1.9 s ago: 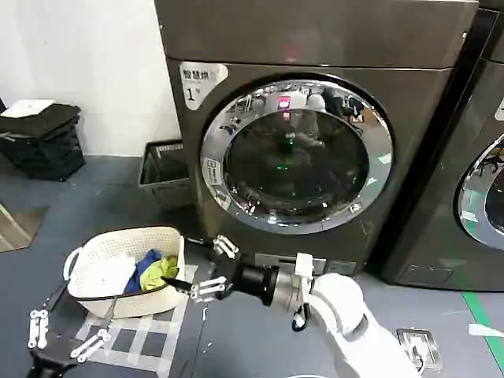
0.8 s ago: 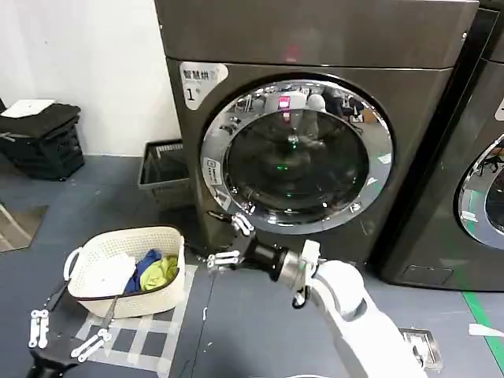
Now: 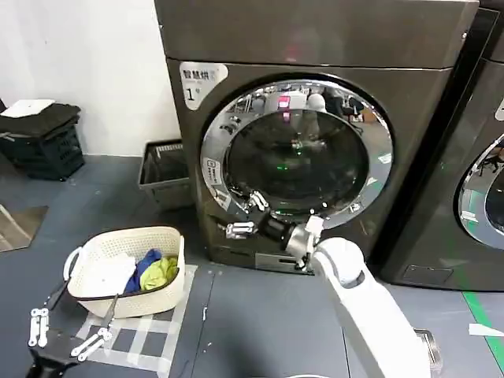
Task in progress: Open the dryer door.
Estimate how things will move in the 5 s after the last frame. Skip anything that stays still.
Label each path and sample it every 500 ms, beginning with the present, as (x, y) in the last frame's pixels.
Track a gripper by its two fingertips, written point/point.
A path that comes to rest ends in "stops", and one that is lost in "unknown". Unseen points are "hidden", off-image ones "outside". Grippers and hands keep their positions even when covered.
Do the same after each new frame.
robot's right gripper: (198, 195)/(218, 170) (201, 183)/(222, 161) (201, 178)/(221, 158) (199, 176)/(219, 157) (196, 172)/(216, 155) (190, 171)/(211, 153) (182, 170)/(203, 153) (178, 172)/(197, 153) (172, 175)/(191, 155) (170, 184)/(188, 162) (178, 199)/(191, 173)

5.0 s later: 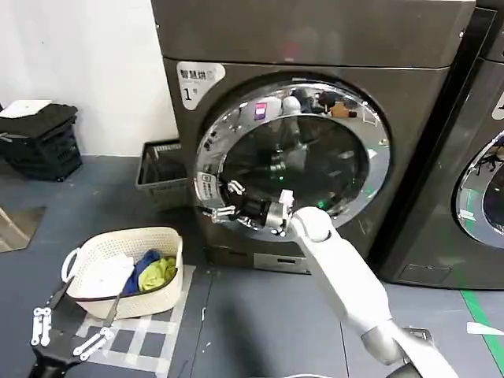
round chrome-rimmed dryer door: (292, 161) (293, 168) (296, 177) (296, 182) (296, 184) (297, 185) (297, 186) (298, 187) (298, 188) (299, 189) (303, 194)
robot's left gripper: (82, 268)/(126, 286) (84, 266)/(128, 284) (90, 258)/(132, 277) (100, 244)/(139, 265) (124, 222)/(158, 247) (136, 205)/(167, 231) (136, 191)/(166, 219) (146, 185)/(173, 213) (162, 174)/(186, 204) (184, 172)/(203, 204) (219, 174)/(234, 206)
robot's right gripper: (178, 199)/(191, 173) (193, 217)/(198, 186) (210, 247)/(206, 211) (238, 261)/(231, 223) (256, 272)/(248, 232) (254, 277)/(246, 236) (243, 272)/(236, 232) (251, 300)/(239, 258) (280, 319)/(268, 274) (320, 344)/(312, 292) (390, 345)/(399, 298)

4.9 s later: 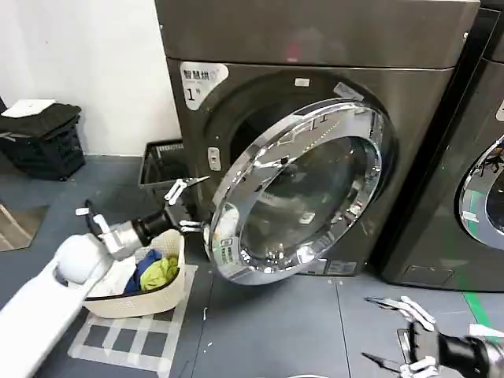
round chrome-rimmed dryer door: (300, 191) (316, 208) (338, 225) (385, 241) (441, 244) (454, 230) (468, 215) (471, 212) stops
robot's left gripper: (212, 173)/(228, 205) (253, 184)/(265, 218) (294, 200)/(302, 237) (348, 215)/(352, 255) (403, 223)/(403, 264) (467, 227)/(464, 270) (498, 225)/(496, 268) (485, 219)/(485, 260) outside (414, 205)/(423, 250) (323, 211)/(333, 249)
robot's right gripper: (374, 347)/(379, 297) (489, 319)/outside outside outside outside stops

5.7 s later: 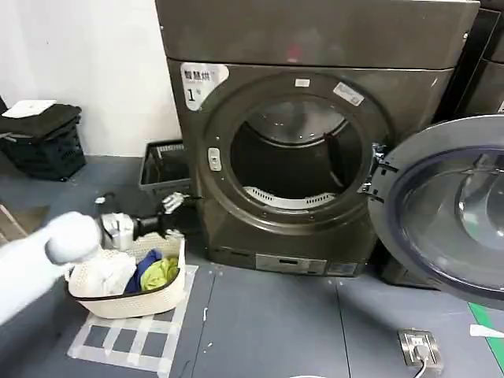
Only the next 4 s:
robot's left gripper: (220, 200)/(222, 230) (172, 193)/(164, 216) (152, 193)/(134, 207) (121, 175)/(96, 186) (124, 193)/(99, 203) (114, 223)/(87, 231) (116, 232)/(89, 240) (117, 243)/(89, 250) (117, 247)/(89, 253)

